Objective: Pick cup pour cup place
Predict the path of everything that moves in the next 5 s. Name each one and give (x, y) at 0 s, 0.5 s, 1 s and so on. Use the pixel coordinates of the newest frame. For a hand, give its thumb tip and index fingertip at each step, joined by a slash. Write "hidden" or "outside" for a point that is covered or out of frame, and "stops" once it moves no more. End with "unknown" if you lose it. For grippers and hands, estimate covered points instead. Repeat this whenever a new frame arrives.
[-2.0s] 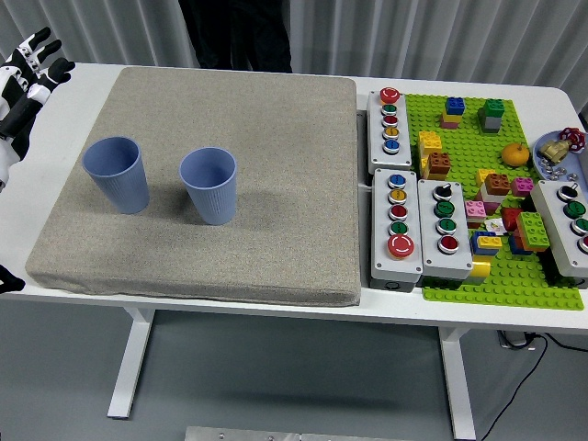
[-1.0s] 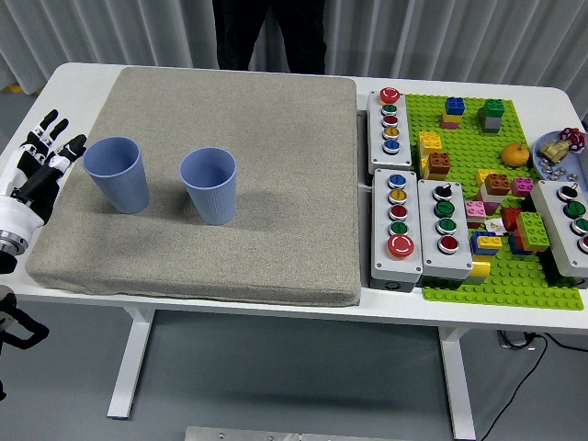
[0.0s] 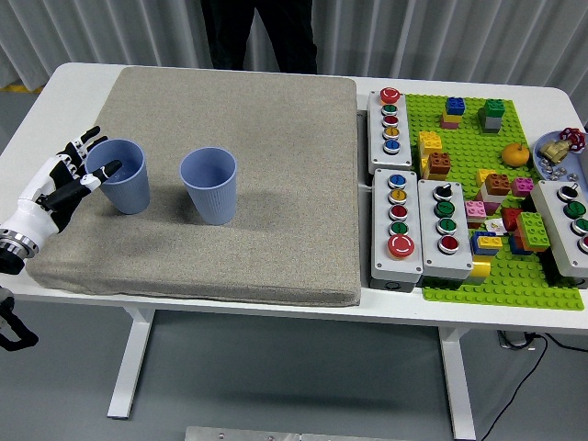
left robot hand: (119, 164)/(98, 130) (123, 158)/(98, 122) (128, 157)/(99, 117) (123, 154)/(94, 112) (113, 158)/(82, 115) (104, 169)/(73, 128) (107, 182)/(74, 140) (114, 192)/(81, 148) (121, 191)/(90, 147) (127, 189)/(96, 145) (130, 184)/(101, 140)

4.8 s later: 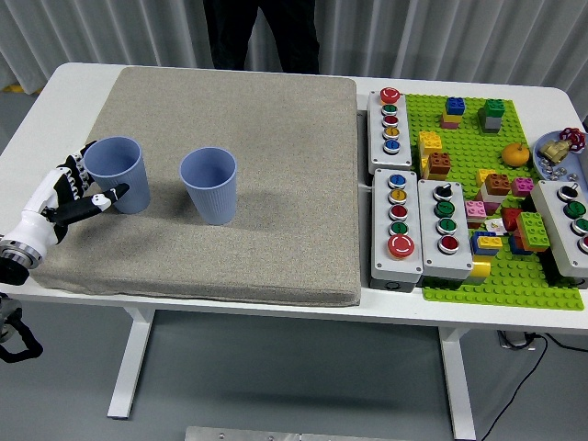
blue plastic cup: (119, 175) (119, 174) (119, 174) (119, 174) (118, 174) (115, 175) (108, 161) (137, 123) (150, 124) (157, 131) (165, 132)
left robot hand: (127, 186)/(97, 142) (136, 181)/(106, 137) (140, 179)/(110, 135) (140, 180)/(111, 137) (137, 177)/(110, 138) (133, 171)/(108, 138) (130, 161)/(104, 126) (162, 148)/(142, 86) (169, 156)/(164, 88) (174, 163)/(177, 97) (181, 164)/(187, 98)

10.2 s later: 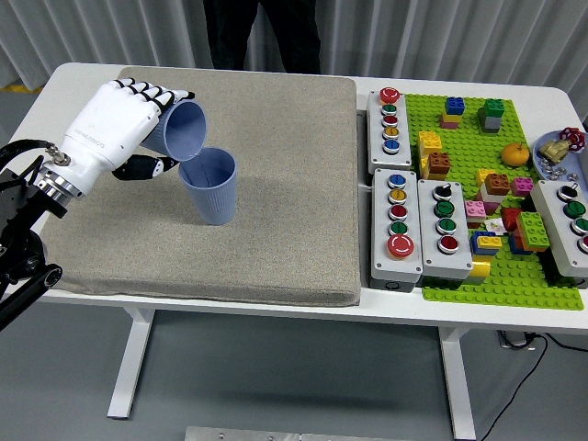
blue plastic cup: (171, 128) (174, 129) (174, 129) (174, 129) (173, 128) (171, 127) (166, 125) (152, 124) (137, 140) (116, 142) (111, 150)
left robot hand: (180, 159)/(194, 96) (182, 160)/(197, 96) (182, 160)/(197, 96) (183, 160)/(197, 97) (182, 159)/(196, 95) (181, 158)/(194, 93) (178, 155)/(187, 90) (173, 151)/(162, 89) (160, 145)/(133, 104) (138, 139)/(105, 108) (137, 148)/(101, 116)

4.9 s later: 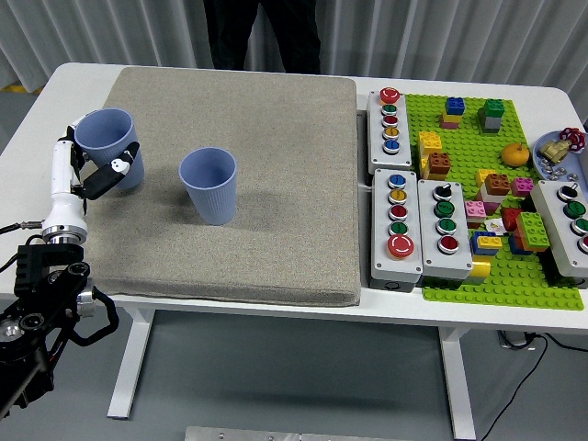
blue plastic cup: (111, 148) (111, 160) (119, 164) stops
left robot hand: (137, 145)/(101, 113) (136, 158)/(99, 128) (145, 164)/(104, 134) (153, 161)/(104, 125) (152, 157)/(101, 120) (149, 159)/(99, 120) (146, 162)/(96, 122) (144, 163)/(94, 122) (140, 158)/(89, 115) (97, 92)/(49, 66) (40, 1)/(0, 0)

